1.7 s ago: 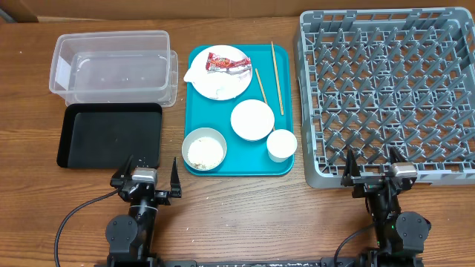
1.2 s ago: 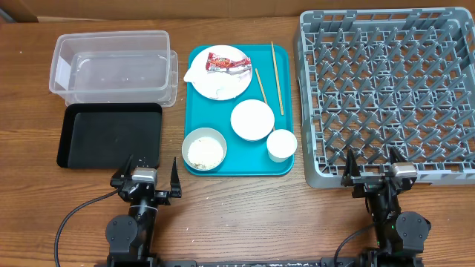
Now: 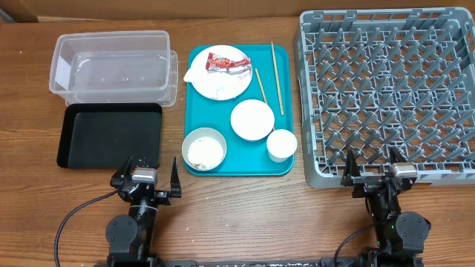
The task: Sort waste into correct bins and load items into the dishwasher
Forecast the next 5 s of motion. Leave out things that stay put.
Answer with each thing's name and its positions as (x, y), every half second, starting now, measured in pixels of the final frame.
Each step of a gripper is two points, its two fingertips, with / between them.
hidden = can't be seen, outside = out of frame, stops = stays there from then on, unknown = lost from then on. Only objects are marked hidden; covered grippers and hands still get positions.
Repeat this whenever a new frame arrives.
white paper napkin: (215, 76) (215, 76) (215, 76) (215, 76) (215, 76) (215, 76) (215, 75) (216, 70) (216, 65) (154, 60) (129, 64)
robot's left gripper: (134, 156)/(174, 159) (134, 156)/(174, 159) (134, 153)/(174, 156) (133, 131)/(176, 139) (155, 55)/(199, 69) (199, 47)/(227, 66) (211, 60)/(235, 79) (224, 76)/(224, 77) (218, 47)/(218, 47) (140, 26)/(140, 26) (120, 53)/(147, 53)
robot's right gripper: (351, 151)/(391, 149) (353, 150)/(393, 149) (343, 153)/(383, 146) (353, 147)/(398, 136) (360, 112)/(402, 107) (343, 104)/(377, 108) (341, 107)/(374, 112) stops

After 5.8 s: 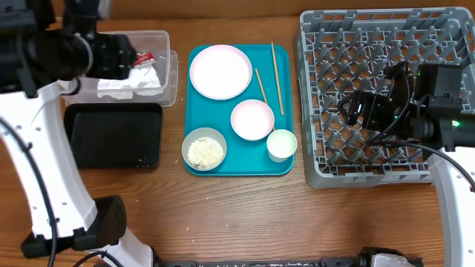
grey bowl: (204, 149) (204, 149) (204, 149) (204, 145) (171, 130) (140, 120) (116, 114) (115, 113) (148, 113) (182, 113) (206, 137)
white rice: (205, 152) (205, 152) (205, 152) (203, 149) (169, 134) (141, 135) (120, 140) (112, 142) stops
robot's left gripper: (112, 57)/(143, 59) (215, 118)/(233, 126) (223, 153)/(235, 158) (221, 158)/(222, 158) (189, 128)/(189, 128) (130, 117)/(130, 117) (106, 106)/(106, 106) (95, 106)/(95, 106) (98, 102)/(98, 102) (181, 99)/(181, 99) (224, 143)/(225, 143)

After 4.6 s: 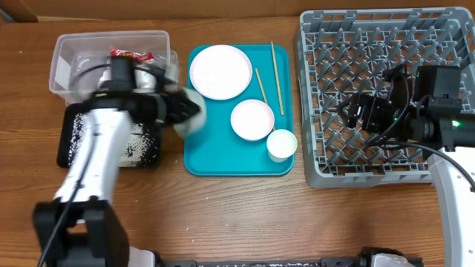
grey bowl: (189, 113) (207, 137) stops
white cup: (281, 145) (281, 145) (281, 145) (281, 145) (281, 145) (280, 147) (262, 135) (245, 95) (252, 87) (261, 85) (290, 90)
robot's left gripper: (199, 111)/(199, 111) (221, 144)/(232, 147) (227, 106)/(255, 120) (256, 123)/(276, 140) (266, 137)/(276, 146) (269, 141)/(272, 143) (250, 124)/(250, 124) (228, 89)/(228, 89) (241, 87)/(241, 87) (242, 84)/(242, 84) (237, 83)/(240, 78)
robot's right gripper: (340, 112)/(373, 118) (340, 113)/(373, 119) (339, 113)/(373, 118) (340, 112)/(373, 118) (340, 112)/(373, 118) (339, 113)/(373, 119) (334, 108)/(365, 114) (299, 90)/(312, 85) (263, 95)/(269, 78) (261, 96)/(265, 84) (271, 86)/(276, 81)

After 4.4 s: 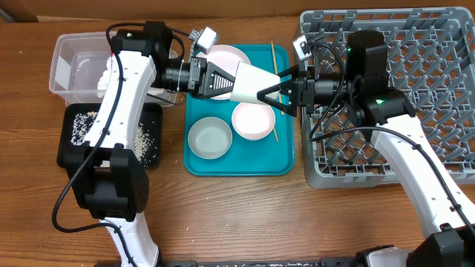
white cup: (255, 84) (285, 89) (314, 94) (341, 137) (335, 154) stops
small pink bowl: (253, 119) (253, 119) (253, 119) (253, 119) (253, 119) (253, 119) (253, 119) (254, 121) (304, 34) hidden (347, 27)
robot's left gripper: (242, 84)/(242, 84) (241, 86)/(243, 80) (203, 77)/(214, 76) (190, 82)/(212, 87) (187, 82)/(210, 87) (178, 59)/(204, 65) (153, 54)/(191, 56) stops
robot's right gripper: (261, 97)/(265, 84) (264, 90)/(267, 81) (322, 105)/(338, 112) (339, 141)/(361, 150) (330, 146)/(362, 158) (308, 93)/(334, 103) (268, 122)/(285, 126) (275, 125)/(275, 125) (349, 42)/(350, 42) (372, 12)/(372, 12) (356, 33)/(356, 33)

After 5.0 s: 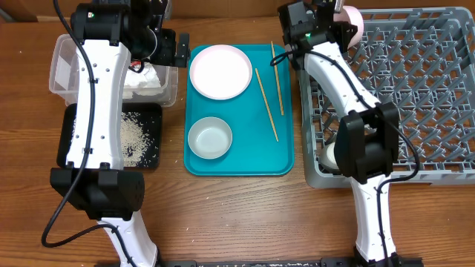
grey bowl: (210, 138) (210, 138) (210, 138) (210, 138) (210, 138) (237, 117) (367, 39) (372, 67) (359, 79) (344, 83) (333, 87)
small pink bowl: (347, 27) hidden hidden hidden (320, 53) stops
robot's right gripper: (356, 33)/(356, 33) (347, 41)/(347, 41) (310, 57)/(341, 46) (250, 82)/(275, 81) (224, 133)/(241, 132) (266, 115)/(266, 115) (421, 61)/(421, 61) (377, 85)/(377, 85) (369, 98)/(369, 98) (361, 100)/(361, 100) (338, 109)/(348, 114)

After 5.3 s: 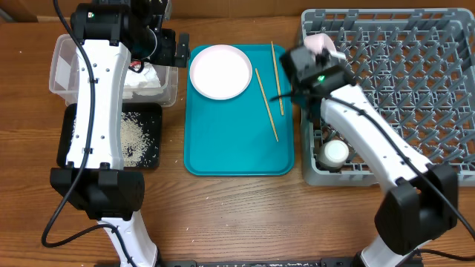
pink plate: (220, 72) (220, 72) (220, 72) (220, 76) (218, 93) (306, 52) (379, 24) (384, 51) (370, 70) stops
robot's right gripper: (308, 90)/(335, 97) (264, 52)/(286, 60) (236, 79)/(249, 85) (236, 93)/(243, 96) (249, 107)/(249, 107) (329, 42)/(329, 42) (417, 49)/(417, 49) (409, 62)/(409, 62) (360, 67)/(400, 71) (264, 49)/(296, 45) (255, 102)/(273, 96)

